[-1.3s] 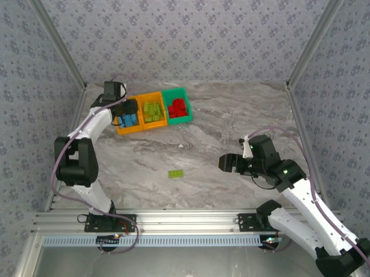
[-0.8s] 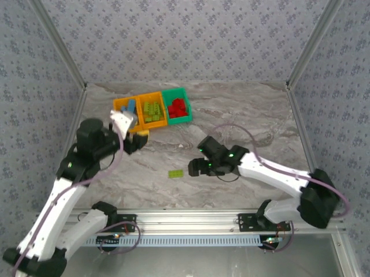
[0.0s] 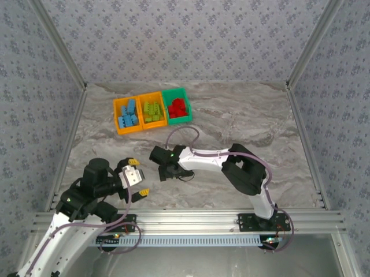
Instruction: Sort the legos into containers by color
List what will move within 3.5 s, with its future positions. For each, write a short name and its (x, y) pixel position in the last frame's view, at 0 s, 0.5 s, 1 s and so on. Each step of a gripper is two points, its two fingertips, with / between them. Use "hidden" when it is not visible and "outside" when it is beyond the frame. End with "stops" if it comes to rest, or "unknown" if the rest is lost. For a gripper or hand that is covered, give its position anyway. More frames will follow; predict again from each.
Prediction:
robot's left gripper: (140, 165)/(148, 188) (140, 168)/(147, 191) (132, 145)/(152, 154) (116, 154)/(137, 153) (114, 155)/(135, 152) (102, 144)/(124, 141) (102, 135)/(122, 134) (108, 135)/(127, 134)
robot's right gripper: (167, 175)/(185, 172) (176, 173)/(188, 172) (175, 121)/(187, 121) (150, 102)/(161, 97) (154, 110)/(167, 100) (199, 128)/(213, 111) (240, 143)/(262, 138) (251, 137)/(271, 139)

